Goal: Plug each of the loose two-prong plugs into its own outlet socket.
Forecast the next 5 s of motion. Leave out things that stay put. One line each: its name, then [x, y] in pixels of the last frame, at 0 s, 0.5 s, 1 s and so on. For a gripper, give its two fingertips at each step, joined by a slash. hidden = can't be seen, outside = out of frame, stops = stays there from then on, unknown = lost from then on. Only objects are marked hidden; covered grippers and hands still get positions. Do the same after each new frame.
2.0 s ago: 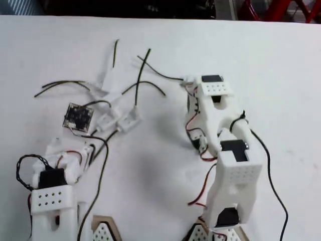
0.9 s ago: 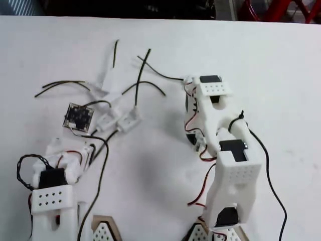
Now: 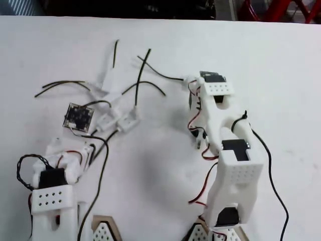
white two-prong plug with black wire: [200, 138] [200, 145] [202, 146] [203, 142] [209, 129] [182, 128] [155, 126] [155, 133] [183, 110] [224, 92] [234, 90]
left gripper: [86, 144]/[93, 144] [86, 144]/[93, 144] [86, 144]/[93, 144] [86, 144]/[93, 144] [86, 144]/[93, 144] [92, 127]/[109, 128] [97, 110]/[126, 112] [111, 106]/[143, 118] [111, 100]/[146, 111] [123, 92]/[153, 105] [123, 83]/[148, 90]
right gripper: [196, 137]/[205, 135] [196, 144]/[205, 142] [198, 147]/[206, 144] [197, 148]/[206, 146] [205, 129]/[213, 127] [178, 129]/[187, 126] [151, 129]/[160, 124] [148, 131]/[157, 127] [176, 105]/[186, 107] [219, 89]/[226, 94] [229, 88]/[237, 94]

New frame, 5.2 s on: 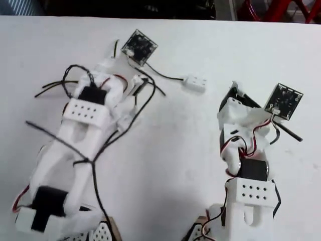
white two-prong plug with black wire: [238, 90] [238, 90] [237, 91] [235, 92] [234, 92] [232, 93] [232, 93] [232, 93] [230, 90] [226, 83] [224, 79]
white socket with inserted plug: [129, 120] [128, 119] [126, 118] [126, 116] [126, 115] stops
left gripper: [123, 79]/[146, 84] [120, 76]/[142, 81] [115, 74]/[135, 77] [115, 75]/[133, 79] [114, 76]/[130, 82] [113, 77]/[127, 84] [111, 83]/[122, 91] [111, 82]/[122, 91] [108, 79]/[119, 87] [100, 75]/[112, 79] [89, 74]/[101, 76]
right gripper: [233, 88]/[241, 94] [233, 88]/[241, 95] [233, 89]/[241, 95] [231, 89]/[239, 96] [229, 90]/[237, 96] [227, 90]/[235, 96] [227, 90]/[235, 96] [227, 90]/[235, 96] [226, 88]/[234, 93] [222, 82]/[230, 86] [214, 75]/[222, 78]

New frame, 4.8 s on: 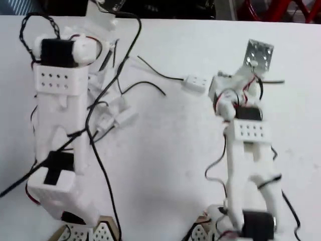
white outlet socket with black wire: [194, 83] [194, 83] [194, 83] [190, 100] [186, 116] [179, 124] [176, 127] [176, 127] [176, 127] hidden hidden
left gripper: [95, 72]/[108, 74] [79, 76]/[92, 78] [79, 76]/[92, 78] [78, 76]/[91, 78] [77, 76]/[89, 78] [74, 78]/[87, 79] [72, 98]/[85, 101] [103, 132]/[127, 138] [153, 143]/[174, 156] [169, 124]/[191, 135] [166, 124]/[187, 135]
right gripper: [219, 78]/[227, 81] [206, 72]/[214, 73] [196, 79]/[204, 79] [192, 92]/[201, 91] [189, 106]/[198, 103] [192, 110]/[200, 108] [201, 116]/[209, 114] [208, 123]/[216, 123] [221, 124]/[228, 127] stops

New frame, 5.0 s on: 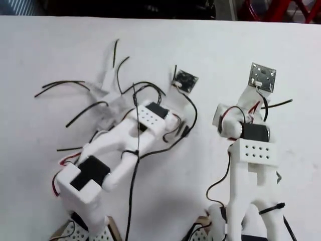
white outlet socket with black wire: hidden hidden [176, 126] [176, 124] [176, 124] hidden [178, 116] [173, 124] [168, 132] stops
left gripper: [166, 124]/[187, 135] [165, 128]/[176, 148] [165, 130]/[173, 151] [168, 127]/[181, 141] [169, 125]/[185, 135] [167, 125]/[186, 136] [170, 122]/[184, 131] [169, 123]/[175, 136] [170, 124]/[176, 138] [168, 113]/[175, 125] [133, 120]/[143, 129]
right gripper: [221, 125]/[228, 127] [223, 125]/[230, 127] [224, 125]/[232, 128] [225, 125]/[232, 128] [225, 125]/[233, 128] [225, 125]/[233, 128] [225, 125]/[233, 128] [225, 125]/[233, 128] [225, 125]/[233, 128] [225, 125]/[233, 128] [204, 131]/[212, 131]

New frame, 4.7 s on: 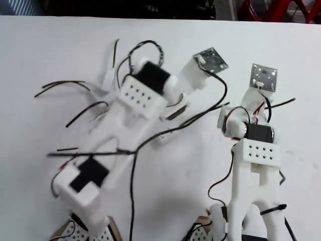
white outlet socket with black wire: [168, 134] [168, 134] [168, 134] [168, 134] [168, 134] [168, 134] hidden hidden [170, 140] stops
left gripper: [164, 111]/[171, 123] [118, 125]/[129, 132] [91, 133]/[105, 138] [81, 135]/[96, 139] [78, 135]/[94, 139] [78, 135]/[94, 139] [78, 135]/[94, 139] [78, 136]/[94, 140] [79, 136]/[95, 140] [83, 137]/[99, 139] [86, 138]/[102, 140]
right gripper: [225, 126]/[232, 128] [194, 134]/[202, 132] [175, 139]/[182, 135] [165, 141]/[173, 136] [164, 142]/[171, 138] [164, 143]/[171, 138] [163, 144]/[171, 139] [163, 146]/[170, 141] [166, 144]/[174, 138] [176, 149]/[185, 144] [188, 150]/[197, 146]

